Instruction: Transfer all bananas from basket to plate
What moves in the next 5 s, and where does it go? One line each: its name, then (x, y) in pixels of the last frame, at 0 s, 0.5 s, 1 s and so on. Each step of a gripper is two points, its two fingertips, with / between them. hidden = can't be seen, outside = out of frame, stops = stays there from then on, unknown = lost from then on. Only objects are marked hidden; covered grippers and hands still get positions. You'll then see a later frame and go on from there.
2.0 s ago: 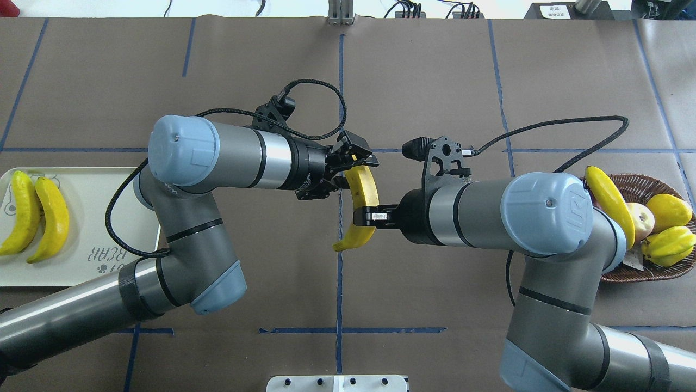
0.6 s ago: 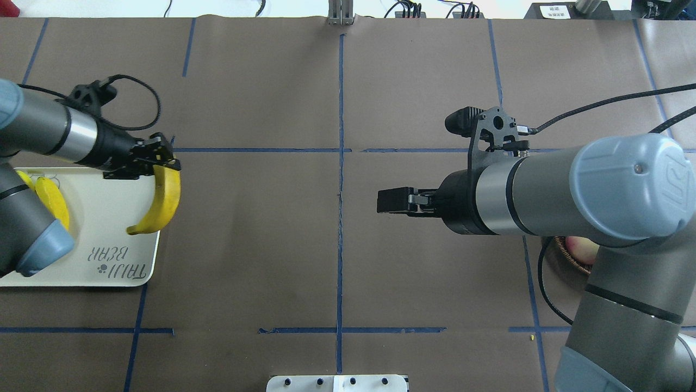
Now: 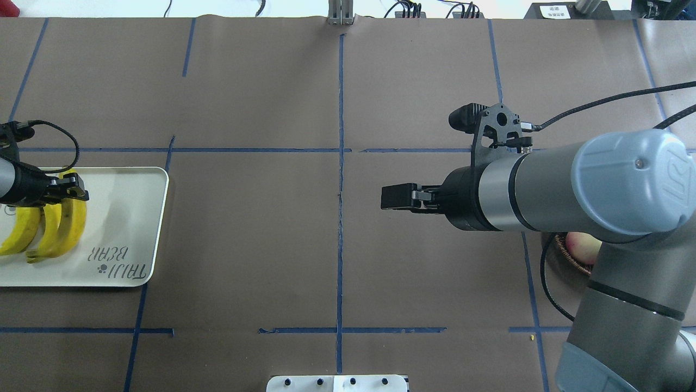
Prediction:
yellow banana: (68, 220) (68, 221) (74, 223) (83, 225) (83, 225) (83, 225) (83, 225) (83, 225) (83, 225) hidden hidden
yellow banana: hidden hidden hidden hidden (613, 206) (613, 206) (613, 206) (615, 206) (615, 202) (594, 170) (573, 139)
robot's left gripper: (73, 200)/(87, 196) (72, 200)/(86, 196) (68, 203)/(89, 197) (63, 205)/(103, 193) (114, 192)/(158, 178) (173, 210)/(217, 195) (187, 211)/(230, 196) (190, 210)/(233, 195) (191, 211)/(234, 196) (194, 211)/(236, 197) (205, 207)/(247, 191)
robot's right gripper: (384, 203)/(433, 207) (386, 200)/(434, 204) (388, 199)/(437, 204) (423, 186)/(470, 192) (540, 191)/(584, 186) (595, 214)/(638, 204) (606, 221)/(649, 213) (604, 220)/(646, 212) (613, 219)/(631, 215) (628, 202)/(646, 200) (629, 152)/(645, 153)

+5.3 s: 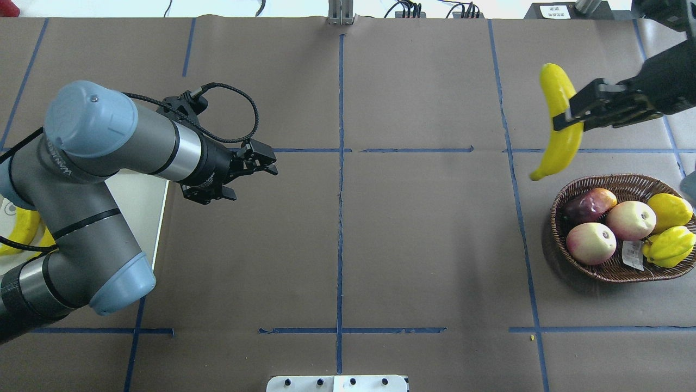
yellow banana: (561, 121) (444, 154) (367, 215) (341, 246) (338, 249) (338, 249) (338, 248) (335, 247) (317, 232) (241, 205) (157, 212)
robot's left gripper: (233, 196)/(271, 174) (270, 180)/(300, 149) (284, 175)/(311, 140) (302, 188)/(329, 153) (315, 222)/(347, 198) (324, 234)/(357, 213) (341, 231)/(359, 221) (342, 229)/(354, 222) (325, 212)/(338, 205) (238, 169)/(251, 162) (150, 191)/(166, 185)
robot's right gripper: (555, 128)/(572, 131) (421, 158)/(440, 162) (352, 235)/(372, 235) (329, 267)/(349, 265) (327, 267)/(347, 266) (327, 267)/(347, 265) (327, 266)/(347, 265) (320, 267)/(360, 264) (326, 267)/(375, 264) (374, 250)/(427, 250) (457, 180)/(511, 184)

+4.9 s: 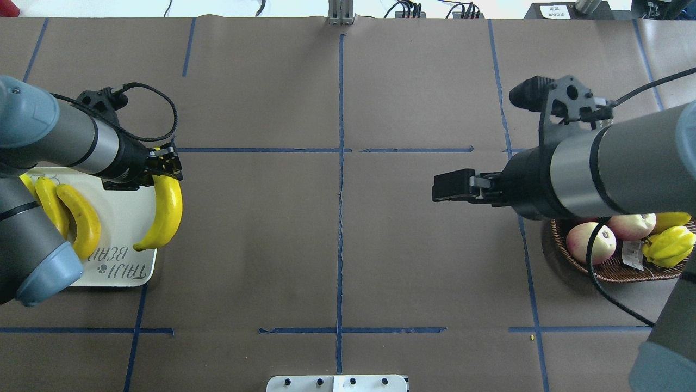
yellow banana: (164, 209) (135, 223) (123, 222) (127, 218) stops
robot's left gripper: (165, 183)/(181, 176) (131, 203)/(146, 196) (119, 200)/(135, 194) (88, 194)/(132, 183) (4, 157)/(55, 156) outside outside outside stops
robot's right gripper: (436, 195)/(490, 199) (485, 166)/(537, 168) (490, 164)/(543, 165) (534, 151)/(586, 147) (658, 130)/outside outside outside outside outside outside outside

